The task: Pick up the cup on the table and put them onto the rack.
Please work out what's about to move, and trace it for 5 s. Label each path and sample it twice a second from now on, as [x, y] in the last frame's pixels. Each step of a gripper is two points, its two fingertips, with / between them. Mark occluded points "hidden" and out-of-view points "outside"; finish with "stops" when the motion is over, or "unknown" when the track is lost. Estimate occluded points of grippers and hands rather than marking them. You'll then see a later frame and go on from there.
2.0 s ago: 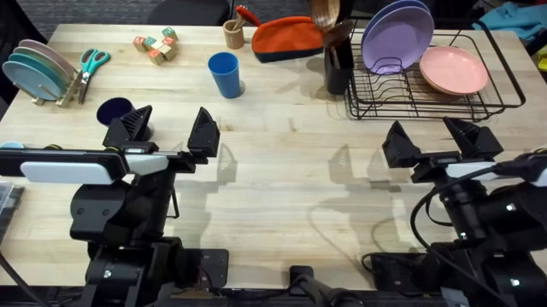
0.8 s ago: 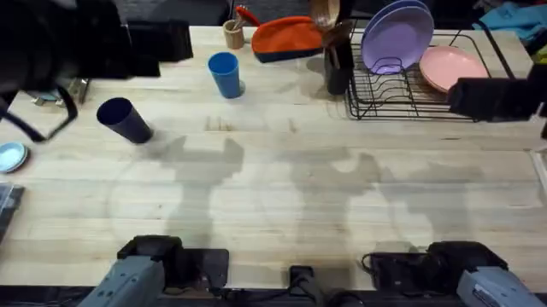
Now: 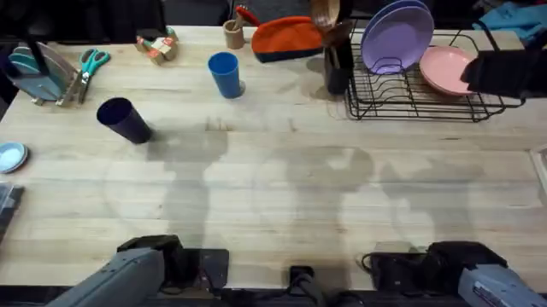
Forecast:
dark purple cup: [124, 120] [124, 120] [124, 120] [124, 120] [124, 120] [125, 120] [150, 110] [246, 79] [348, 86] [373, 83] hidden
robot's left gripper: [75, 31]/[145, 29] [65, 58]/[126, 49] [83, 70]/[137, 61] [100, 90]/[149, 81] [112, 100]/[157, 91] [142, 117]/[160, 113] [151, 109]/[151, 109] [273, 72]/[273, 72] [359, 88]/[359, 88] [404, 74]/[404, 74] [397, 76]/[397, 76]
robot's right gripper: [471, 64]/[538, 64] [471, 64]/[538, 64] [474, 57]/[541, 57] [474, 57]/[541, 57] [474, 57]/[541, 57] [474, 57]/[541, 57] [474, 57]/[541, 57] [461, 61]/[526, 59] [450, 126]/[510, 123] [484, 111]/outside [484, 111]/outside

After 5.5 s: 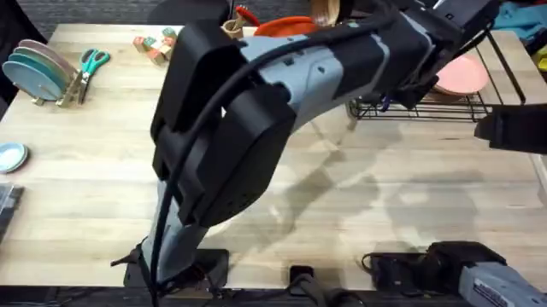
robot's left gripper: [394, 89]/[394, 89] [389, 92]/[389, 92] [385, 91]/[385, 91] [374, 82]/[389, 92] [384, 82]/[400, 93] [390, 74]/[407, 86] [384, 79]/[402, 91] [390, 62]/[411, 78] [351, 18]/[399, 48] outside/[324, 12] [121, 34]/[199, 55]
robot's right gripper: [482, 119]/outside [482, 119]/outside [482, 119]/outside [482, 119]/outside [482, 119]/outside [482, 119]/outside [482, 119]/outside [482, 119]/outside [482, 119]/outside [482, 119]/outside [476, 90]/[539, 86]

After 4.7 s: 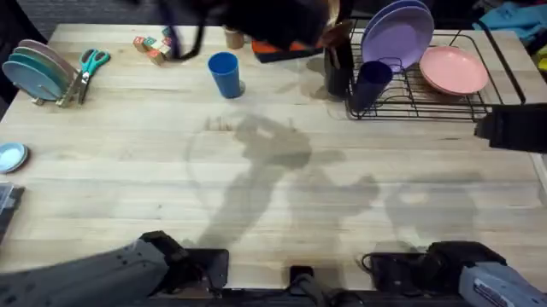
robot's left gripper: [232, 1]/[293, 27] [98, 50]/[178, 64] [80, 71]/[156, 66] [128, 43]/[190, 39] [147, 39]/[199, 37] [161, 45]/[204, 38] [176, 59]/[214, 52] [182, 58]/[218, 52] [186, 66]/[220, 59] [190, 72]/[222, 66] [209, 70]/[210, 69]
robot's right gripper: [483, 118]/outside [473, 86]/[534, 83] [462, 62]/[521, 54] [460, 63]/[518, 55] stops

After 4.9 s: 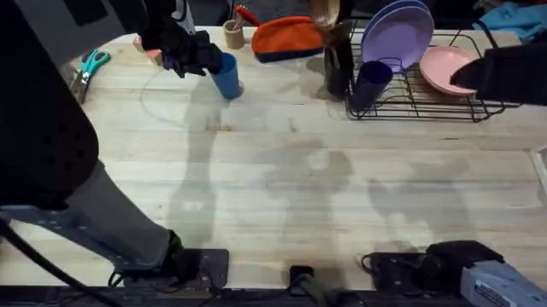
blue cup: [224, 75] [224, 81] [242, 61] [273, 50] [322, 63] [360, 70] [386, 66] [407, 53] [405, 45] [398, 51] [390, 58]
robot's left gripper: [206, 70]/[214, 69] [212, 73]/[212, 73] [230, 51]/[230, 51] [257, 33]/[257, 33] [313, 49]/[313, 49] [349, 44]/[349, 44] [376, 52]/[376, 52] [399, 33]/[399, 33] [396, 33]/[396, 33] [390, 37]/[390, 37] [385, 39]/[385, 39]
robot's right gripper: [459, 65]/[517, 57] [459, 65]/[517, 57] [459, 65]/[517, 57] [460, 65]/[519, 56] [460, 67]/[518, 59] [502, 84]/outside [517, 87]/outside [516, 90]/outside [509, 107]/outside stops

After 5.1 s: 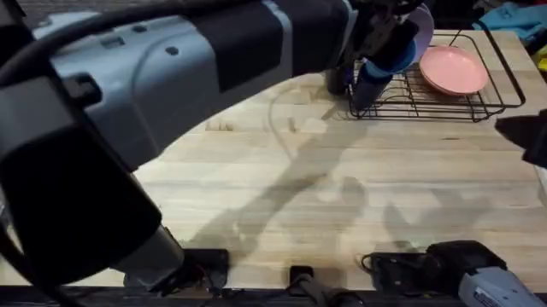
blue cup: [388, 59] [385, 64] [381, 68] [379, 73] [376, 77] [373, 82] stops
robot's left gripper: [382, 37]/[382, 37] [381, 38]/[381, 38] [377, 47]/[377, 47] [372, 57]/[373, 57] [371, 56]/[374, 58] [364, 53]/[381, 61] [366, 51]/[384, 60] [365, 39]/[385, 48] [357, 38]/[380, 49] outside/[399, 6] outside
robot's right gripper: [509, 107]/outside [509, 107]/outside [509, 107]/outside [509, 107]/outside [509, 107]/outside [509, 107]/outside [509, 107]/outside [509, 107]/outside [509, 107]/outside [509, 107]/outside [525, 70]/outside

